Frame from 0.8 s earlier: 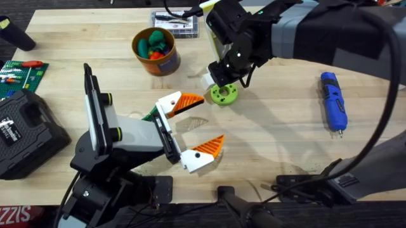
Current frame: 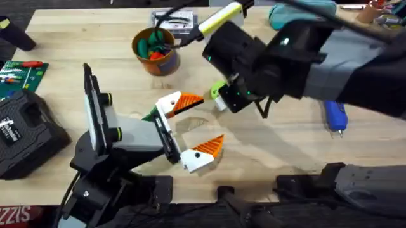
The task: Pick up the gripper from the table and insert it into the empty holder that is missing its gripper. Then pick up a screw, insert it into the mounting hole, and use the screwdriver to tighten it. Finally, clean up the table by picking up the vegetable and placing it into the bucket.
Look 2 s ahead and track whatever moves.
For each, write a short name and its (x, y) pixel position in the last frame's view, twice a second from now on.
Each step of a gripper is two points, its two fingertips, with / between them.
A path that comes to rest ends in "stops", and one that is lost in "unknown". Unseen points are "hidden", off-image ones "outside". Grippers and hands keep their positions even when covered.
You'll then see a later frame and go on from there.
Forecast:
right gripper: (219, 108)/(227, 82) (211, 106)/(223, 82) (211, 109)/(221, 91) (213, 105)/(221, 92) (216, 101)/(221, 93)

